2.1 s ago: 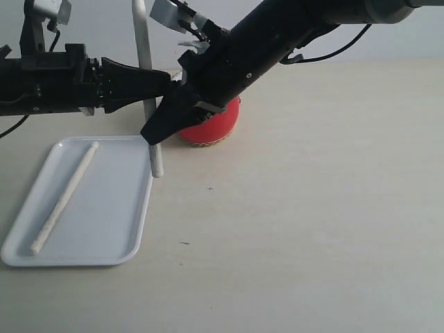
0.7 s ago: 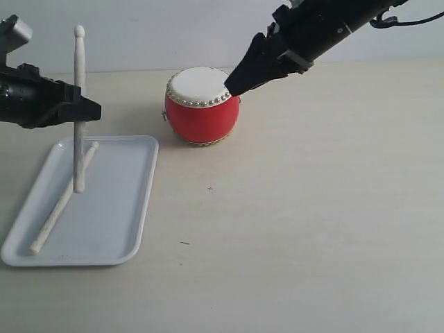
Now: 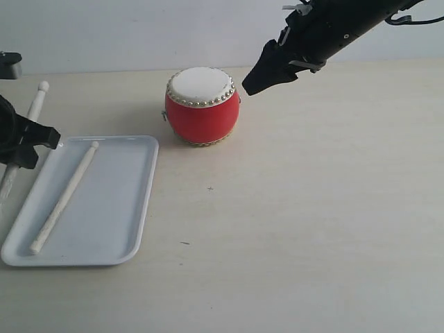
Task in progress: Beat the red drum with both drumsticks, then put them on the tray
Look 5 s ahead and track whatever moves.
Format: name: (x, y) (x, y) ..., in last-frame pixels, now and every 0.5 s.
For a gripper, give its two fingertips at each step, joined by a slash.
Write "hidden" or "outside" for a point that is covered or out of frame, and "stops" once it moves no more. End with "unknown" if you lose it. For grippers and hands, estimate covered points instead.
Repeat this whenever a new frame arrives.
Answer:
white wooden drumstick: (18, 153) (38, 167) (74, 171) (99, 180) (102, 184) (102, 184) (102, 185) (103, 193) (105, 200) stops
robot's left gripper: (24, 163)/(35, 164) (43, 169)/(54, 171) (73, 174)/(83, 175) (105, 184)/(115, 185) (107, 186)/(117, 187) (107, 186)/(117, 187) (106, 188)/(116, 189) (105, 189)/(115, 190) (90, 187)/(128, 190) (95, 123)/(97, 123) (62, 81)/(63, 81)

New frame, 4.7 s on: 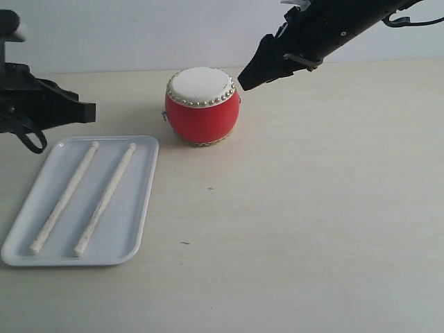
robot's left gripper: (76, 103)/(77, 103) (62, 81)/(63, 81) (62, 81)/(63, 81) outside outside outside outside outside stops
robot's right gripper: (240, 86)/(263, 79) (240, 83)/(263, 75) (239, 82)/(263, 75) (239, 82)/(263, 75) (239, 82)/(263, 74) (239, 81)/(262, 74) (238, 81)/(262, 74) (238, 81)/(262, 74) (238, 81)/(262, 73) (238, 79)/(262, 72) (321, 32)/(362, 21)

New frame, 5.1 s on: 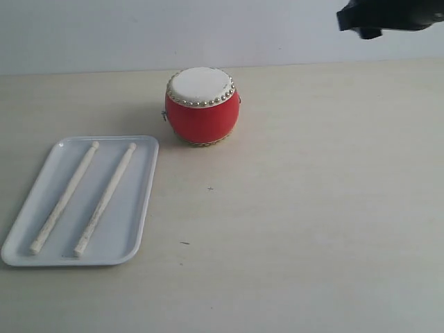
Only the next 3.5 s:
robot's right gripper: (346, 19)/(393, 3) outside outside outside outside outside stops

